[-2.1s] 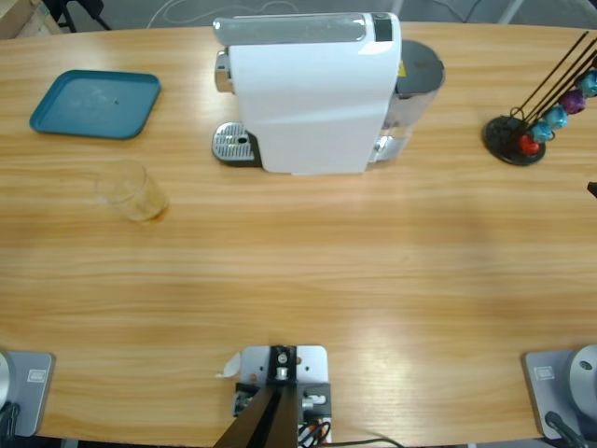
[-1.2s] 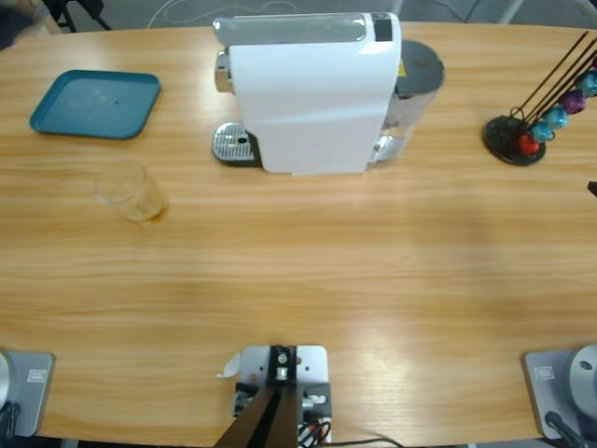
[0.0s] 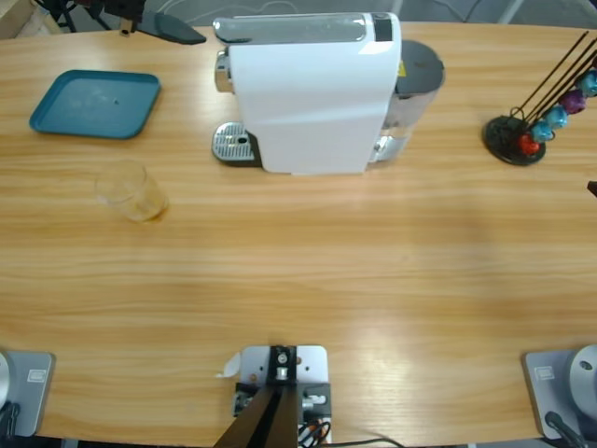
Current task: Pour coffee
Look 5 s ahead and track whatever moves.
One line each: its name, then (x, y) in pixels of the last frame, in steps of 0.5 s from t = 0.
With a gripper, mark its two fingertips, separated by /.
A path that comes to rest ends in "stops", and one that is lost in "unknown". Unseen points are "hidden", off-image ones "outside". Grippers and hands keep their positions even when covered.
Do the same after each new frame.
silver coffee machine lid: (289, 30) (289, 30) (289, 30) (289, 30) (291, 28) (337, 16) (360, 9) stops
robot's left gripper: (183, 14)/outside (189, 19)/outside (198, 12)/(198, 12) (200, 13)/(200, 13) (200, 1)/(200, 1) outside outside (0, 78)/(19, 165) outside outside/(5, 171) outside/(21, 171)
robot's right gripper: outside outside outside outside outside outside outside outside (594, 83)/outside (593, 75)/outside outside

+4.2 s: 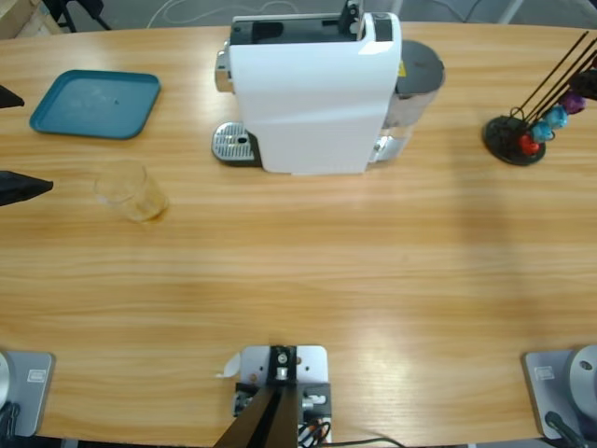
robot's left gripper: outside outside/(11, 171) (3, 91)/(25, 171) (4, 92)/(26, 171) (4, 92)/(26, 171) (5, 94)/(27, 172) (11, 98)/(34, 175) (23, 113)/(45, 188) (7, 136)/(28, 215) outside outside
robot's right gripper: (586, 85)/outside outside outside outside outside outside outside outside outside outside outside

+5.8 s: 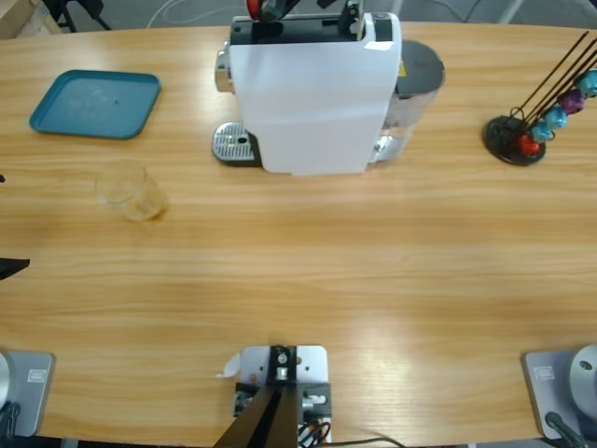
silver coffee machine lid: (360, 9) (360, 9) (360, 9) (360, 9) (360, 9) (360, 9) (360, 9) (350, 9) (323, 12) (293, 16) (288, 22)
red coffee capsule: (258, 7) (259, 22) (259, 23) hidden hidden hidden hidden hidden hidden hidden hidden
robot's right gripper: outside (277, 17)/(277, 17) (268, 54)/outside outside (424, 22)/(424, 22) outside outside outside outside (263, 2)/(263, 2) (250, 18)/(250, 18)

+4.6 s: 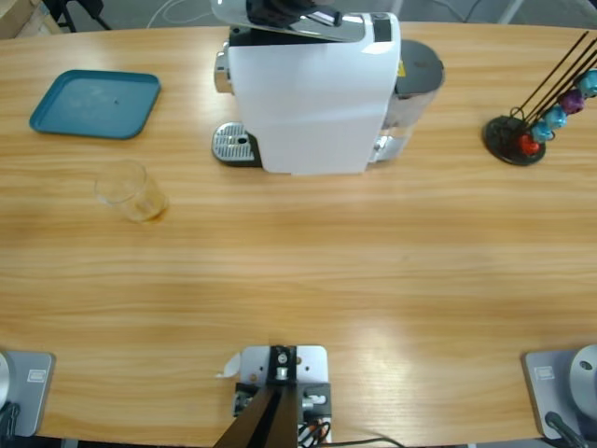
silver coffee machine lid: (287, 17) (288, 23) (289, 29) stops
amber glass cup: (132, 191) (132, 191) (132, 191) (132, 191) (132, 191) (132, 191) (132, 191) (129, 190) (125, 187) (127, 183) (129, 179)
robot's left gripper: outside outside outside outside (16, 189)/(65, 216) (46, 197)/(95, 221) (73, 197)/(121, 217) (91, 189)/(131, 203) (91, 190)/(141, 209) (85, 189)/(136, 207) (83, 176)/(134, 192)
robot's right gripper: (259, 7)/(259, 7) (250, 21)/(250, 21) (217, 19)/(297, 21) outside (556, 184)/outside (557, 214)/outside (555, 215)/outside (554, 219)/outside (554, 215)/outside (549, 226)/outside (544, 232)/(595, 168)

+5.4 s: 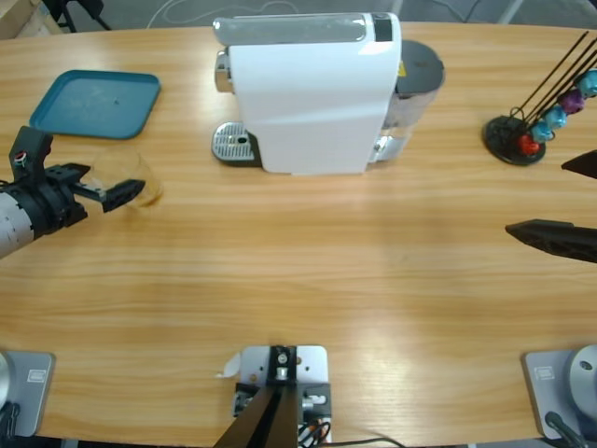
amber glass cup: (127, 177) (127, 177) (126, 176) (125, 172) (132, 160) (149, 133) (173, 116) (203, 114) (216, 113) (218, 117) (221, 120)
robot's left gripper: (78, 169)/(130, 185) (80, 160)/(131, 174) (96, 168)/(128, 177) (113, 171)/(113, 171) (109, 158)/(109, 158) (123, 114)/(123, 114) (164, 101)/(164, 101) (193, 99)/(193, 99) (203, 101)/(203, 101) (211, 105)/(211, 105) (209, 93)/(218, 123)
robot's right gripper: (540, 230)/(593, 167) (537, 229)/(590, 166) (537, 229)/(590, 166) (537, 229)/(590, 166) (540, 229)/(592, 166) (540, 229)/(593, 166) (539, 230)/(592, 166) (536, 227)/(590, 164) (539, 221)/(595, 159) (539, 220)/(595, 158) (540, 216)/outside

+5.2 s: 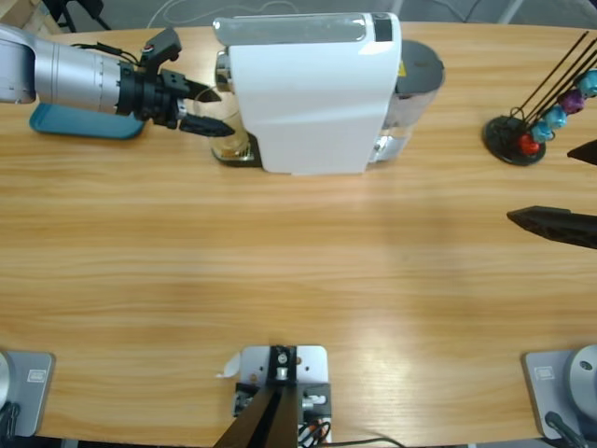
robot's left gripper: (205, 87)/(217, 128) (206, 87)/(219, 129) (171, 93)/(186, 134) (69, 137)/(94, 180) (44, 155)/(67, 204) (54, 152)/(77, 201) (63, 153)/(86, 201) (73, 141)/(96, 189) stops
robot's right gripper: (540, 216)/outside (541, 217)/outside (547, 215)/outside (557, 117)/outside outside outside outside outside outside (397, 1)/(397, 1) (398, 10)/(398, 10)

